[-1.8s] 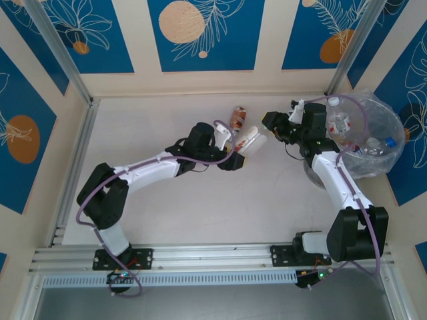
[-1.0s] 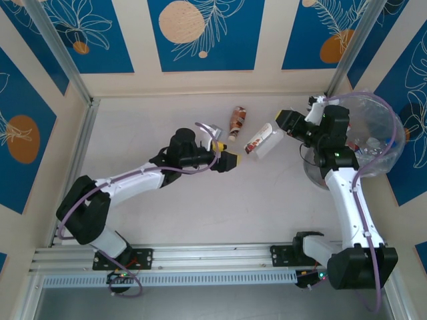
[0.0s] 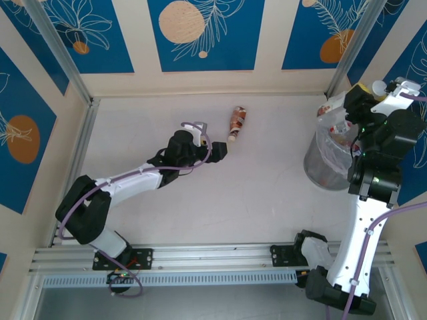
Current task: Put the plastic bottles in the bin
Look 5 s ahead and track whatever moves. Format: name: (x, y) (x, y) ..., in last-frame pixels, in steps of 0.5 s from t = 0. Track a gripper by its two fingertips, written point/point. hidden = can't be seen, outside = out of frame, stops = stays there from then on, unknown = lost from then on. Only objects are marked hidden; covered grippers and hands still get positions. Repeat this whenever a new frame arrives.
clear square bottle with green neck band: (345, 104) hidden hidden (367, 126) (369, 127) (366, 125) (364, 122) (361, 119) (358, 116) stops
robot's left gripper: (205, 142)/(225, 144) (211, 140)/(230, 141) (215, 140)/(233, 140) (215, 141)/(233, 141) (215, 142)/(233, 142) (215, 143)/(233, 142) (215, 143)/(233, 143) (211, 146)/(230, 146) (216, 138)/(237, 141) (222, 137)/(240, 141) (228, 138)/(238, 140)
robot's right gripper: (361, 85)/(374, 89) (371, 89)/(387, 91) (358, 91)/(374, 89) (356, 105)/(371, 103) (360, 105)/(382, 106) (353, 94)/(386, 97) (351, 94)/(381, 99) (329, 78)/(360, 84) (297, 105)/(323, 111) (286, 119)/(309, 124) (287, 120)/(311, 125)

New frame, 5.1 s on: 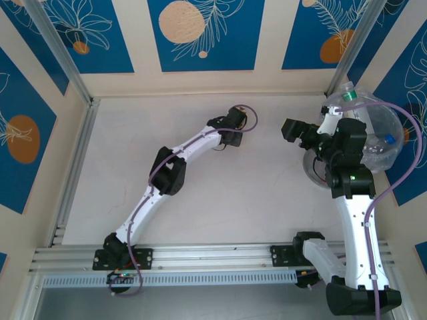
small brown coffee bottle: (237, 123) (236, 127) (241, 127) (252, 129) (260, 129) (264, 127) (286, 124) (360, 121) (365, 127) (364, 139) hidden
robot's left gripper: (229, 138)/(237, 140) (227, 143)/(233, 144) (225, 152)/(231, 154) (244, 148)/(248, 151) (250, 151)/(254, 154) (253, 148)/(256, 152) (248, 144)/(258, 157) (212, 134)/(230, 140) (184, 135)/(204, 134) (183, 136)/(203, 134) (170, 136)/(191, 132)
robot's right gripper: (288, 121)/(311, 125) (286, 125)/(309, 130) (276, 126)/(293, 135) (261, 122)/(275, 132) (254, 121)/(266, 128) (260, 121)/(267, 124) (275, 116)/(283, 119) (359, 112)/(369, 120) (369, 118)/(377, 129) (366, 120)/(381, 140) (342, 112)/(366, 129)

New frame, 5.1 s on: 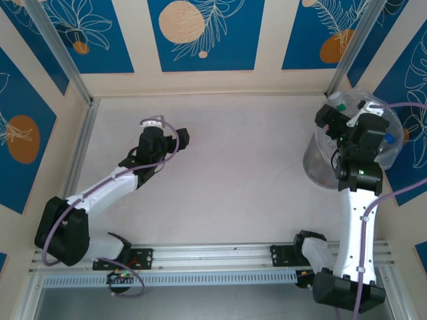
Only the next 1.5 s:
robot's left gripper: (161, 136)/(183, 131) (111, 148)/(136, 140) (120, 153)/(143, 152) (123, 157)/(146, 156)
robot's right gripper: (329, 108)/(355, 123) (268, 133)/(290, 131) (258, 152)/(278, 148) (264, 153)/(284, 149)

